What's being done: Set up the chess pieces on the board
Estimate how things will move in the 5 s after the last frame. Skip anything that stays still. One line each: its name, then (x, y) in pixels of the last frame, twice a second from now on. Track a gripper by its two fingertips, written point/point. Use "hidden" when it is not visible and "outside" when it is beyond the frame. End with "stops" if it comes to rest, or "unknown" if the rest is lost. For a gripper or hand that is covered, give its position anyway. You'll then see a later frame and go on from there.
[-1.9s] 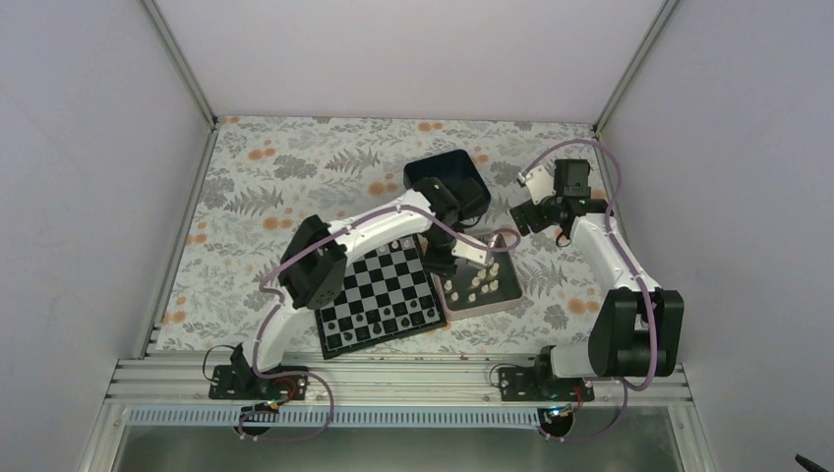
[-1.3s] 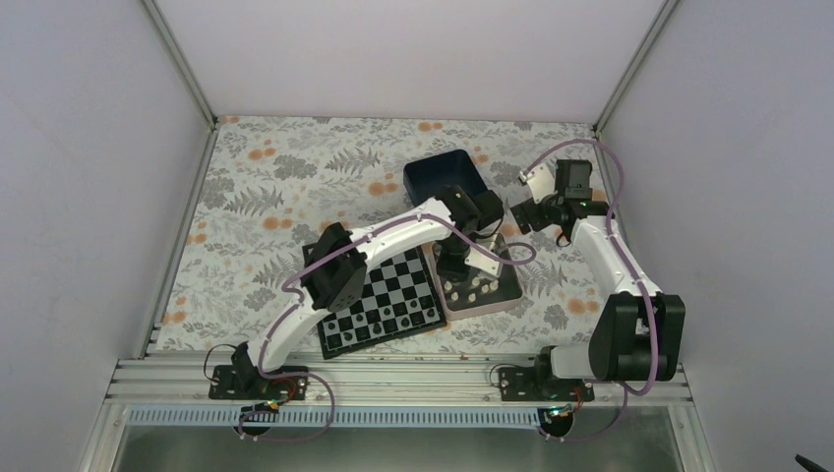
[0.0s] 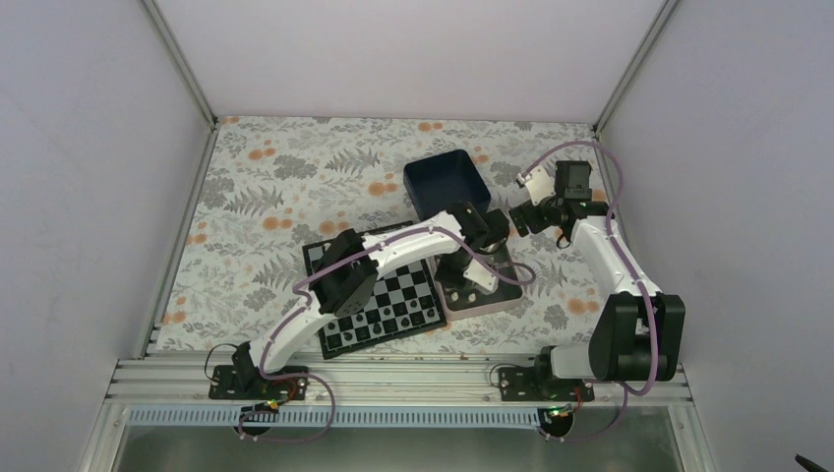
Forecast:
robot's left gripper: (453, 278)/(449, 289) (452, 281)/(449, 289) (453, 282)/(452, 284) (454, 270)/(453, 273) (350, 216)/(350, 219) (309, 241)/(310, 243) (316, 243)/(317, 245) (316, 246)/(317, 249) (317, 248)/(318, 252) (316, 226)/(322, 242) (424, 197)/(424, 233)

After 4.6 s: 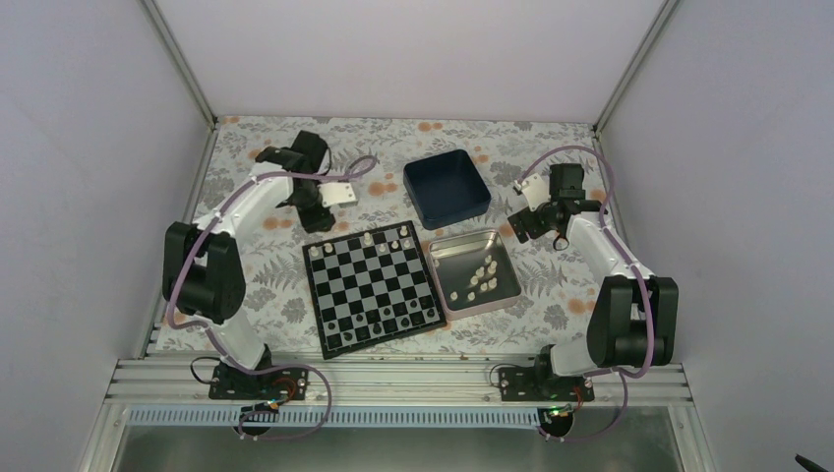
robot's left gripper: (323, 209)/(329, 230) (452, 204)/(449, 245) (501, 219)/(497, 254) (503, 249)/(500, 266) (495, 256)/(492, 272) (495, 256)/(492, 272) (497, 258)/(494, 270) (497, 262)/(496, 271) (497, 264)/(496, 273) (496, 268)/(495, 272) (497, 260)/(496, 263)
robot's right gripper: (514, 225)/(547, 207) (529, 223)/(565, 209) stops

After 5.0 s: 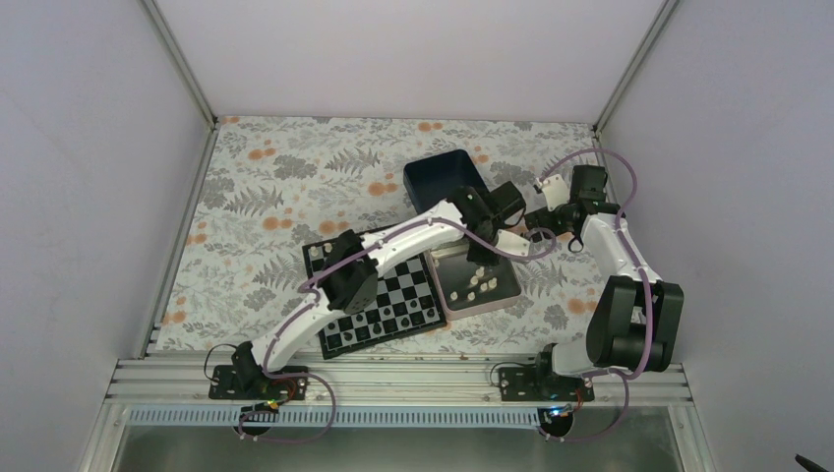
robot's left gripper: (497, 258)/(496, 261) (436, 211)/(435, 215) (363, 225)/(363, 228) (357, 229)/(358, 232) (354, 234)/(355, 237) (356, 236)/(356, 239) (356, 237)/(357, 240) (355, 238)/(356, 241) (354, 234)/(357, 246) (356, 197)/(361, 221) (472, 205)/(469, 240)

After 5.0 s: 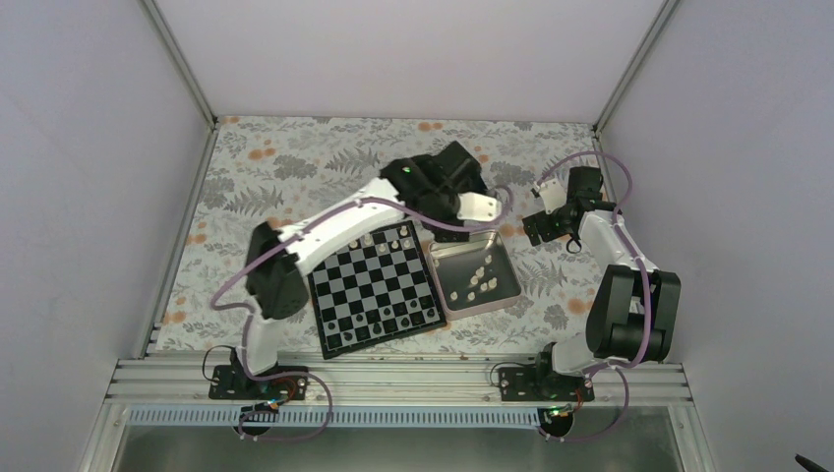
robot's left gripper: (468, 201)/(466, 237) (474, 262)/(473, 274) (475, 268)/(473, 283) (478, 270)/(476, 283) (477, 274)/(476, 284) (477, 282)/(476, 288) (476, 282)/(475, 286) (458, 250)/(457, 254) (395, 217)/(395, 221) (388, 222)/(389, 225) (388, 229)/(389, 232)

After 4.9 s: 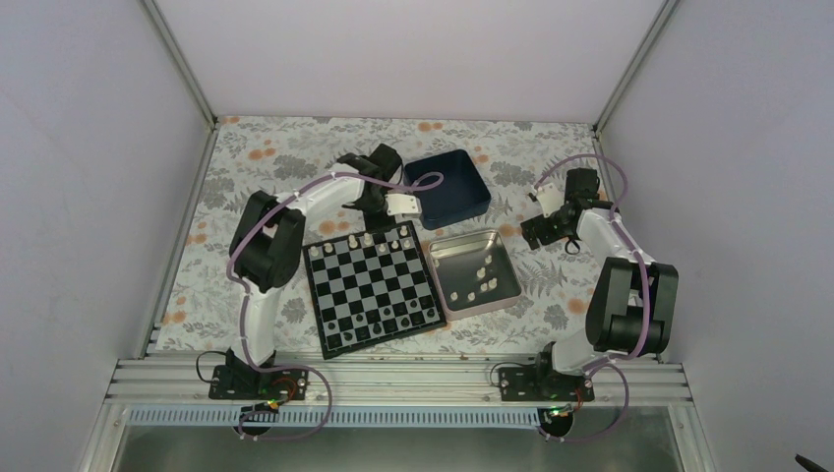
robot's left gripper: (388, 227)/(389, 230) (391, 227)/(391, 230) (392, 230)/(393, 233) (393, 230)/(393, 233) (393, 228)/(394, 235) (391, 195)/(394, 221) (463, 204)/(461, 236) (482, 252)/(480, 266) (482, 259)/(480, 271) (481, 266)/(479, 277) (486, 266)/(484, 277)

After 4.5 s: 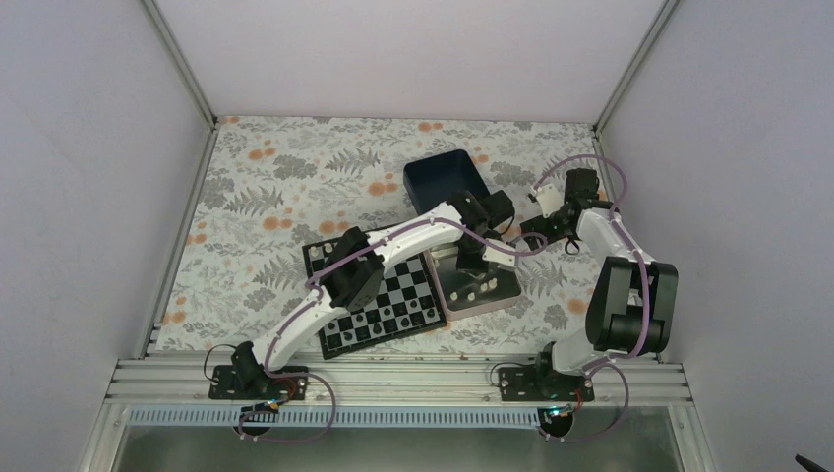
white chess piece: (481, 272) hidden hidden hidden hidden hidden hidden (378, 237) stops
robot's left gripper: (481, 266)/(479, 278) (486, 266)/(484, 277) (485, 274)/(485, 275) (479, 259)/(478, 261) (393, 207)/(393, 209) (383, 213)/(383, 215) (383, 223)/(384, 225) (380, 231)/(381, 233) (380, 233)/(380, 235) (381, 233)/(381, 237) (381, 224)/(382, 234)

